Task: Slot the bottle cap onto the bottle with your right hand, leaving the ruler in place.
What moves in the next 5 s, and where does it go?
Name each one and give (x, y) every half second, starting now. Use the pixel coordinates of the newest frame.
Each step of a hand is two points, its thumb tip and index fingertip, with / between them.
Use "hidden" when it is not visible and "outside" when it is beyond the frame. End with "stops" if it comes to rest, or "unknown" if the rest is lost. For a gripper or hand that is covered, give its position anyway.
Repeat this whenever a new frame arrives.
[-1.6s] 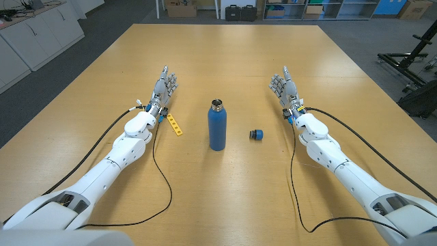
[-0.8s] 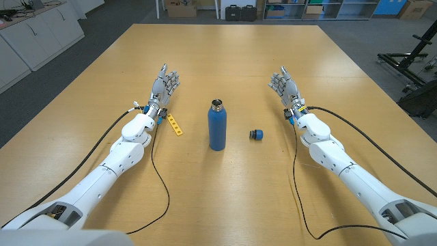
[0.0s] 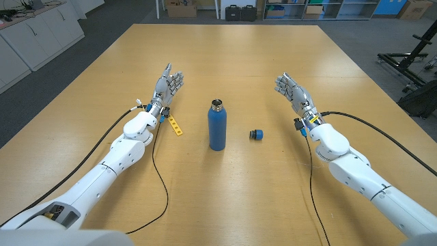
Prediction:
left robot hand: (169, 64)/(180, 72) (170, 64)/(182, 72) (172, 64)/(183, 72) (173, 64)/(185, 72) (173, 63)/(186, 71) (176, 63)/(189, 71) (180, 62)/(192, 70) (183, 61)/(194, 70) (185, 61)/(196, 70) stops
right robot hand: (285, 74)/(278, 77) (278, 82)/(277, 80) (271, 90)/(276, 83) (267, 99)/(274, 88) (264, 108)/(270, 93) (262, 118)/(267, 101) (260, 124)/(264, 106) (260, 127)/(264, 110) (261, 131)/(264, 113) (261, 134)/(264, 117) (259, 136)/(262, 119)

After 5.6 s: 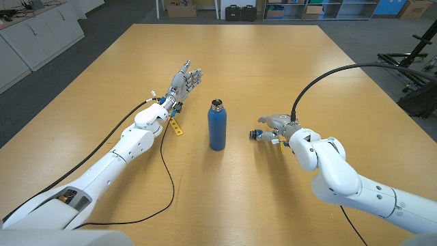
blue bottle cap: (256, 135) (256, 135) (256, 135) (256, 135) (256, 135) (256, 134) (256, 133) (256, 133) (255, 127) (256, 115) (257, 100)
right robot hand: (257, 138)/(259, 120) (257, 139)/(258, 122) (257, 139)/(257, 124) (258, 140)/(258, 125) (258, 141)/(259, 127) (258, 140)/(259, 127) (257, 139)/(259, 127) (257, 139)/(259, 126) (257, 134)/(259, 121) (257, 122)/(260, 109) (258, 107)/(261, 94)

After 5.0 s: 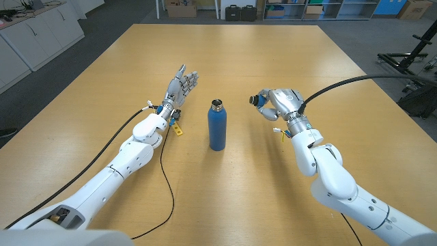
blue bottle cap: (257, 100) (256, 87) (252, 77) (247, 71) (240, 70) (231, 74) (224, 78) (220, 81) (218, 85) (217, 86) (216, 88)
left robot hand: (184, 65)/(195, 72) (182, 66)/(193, 73) (179, 67)/(191, 74) (178, 68)/(190, 75) (178, 68)/(190, 74) (177, 68)/(189, 74) (176, 68)/(189, 74) (178, 68)/(190, 74) (178, 68)/(191, 73) (176, 68)/(190, 73) (175, 69)/(188, 73)
right robot hand: (258, 107)/(261, 94) (257, 94)/(259, 81) (254, 84)/(255, 69) (249, 79)/(248, 62) (244, 77)/(240, 59) (237, 79)/(229, 64) (230, 81)/(219, 68) (225, 83)/(213, 70) (224, 87)/(210, 76) (223, 88)/(209, 78) (222, 90)/(207, 80)

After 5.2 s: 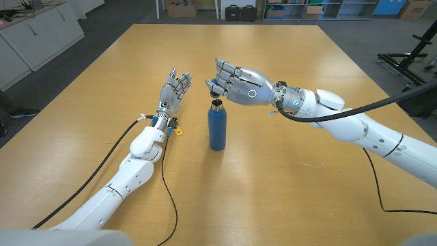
blue bottle cap: (215, 89) (216, 91) (217, 93) (218, 93) (216, 93) (216, 95) (216, 95) stops
right robot hand: (221, 91)/(206, 81) (222, 93)/(207, 84) (223, 95)/(208, 86) (223, 94)/(209, 85) (222, 94)/(208, 85) (222, 96)/(208, 87) (222, 97)/(208, 87) (222, 97)/(208, 87) stops

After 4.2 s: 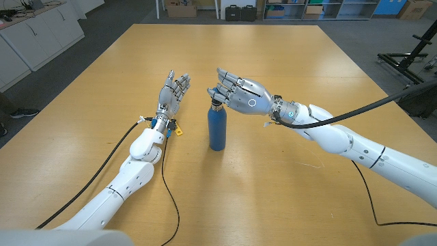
right robot hand: (223, 98)/(208, 90) (223, 99)/(208, 90) (223, 99)/(208, 91) (222, 100)/(207, 92) (222, 100)/(206, 92) (221, 101)/(203, 94) (222, 101)/(198, 94) (223, 98)/(197, 87) (223, 95)/(197, 85) (225, 94)/(200, 83) (234, 91)/(214, 74)

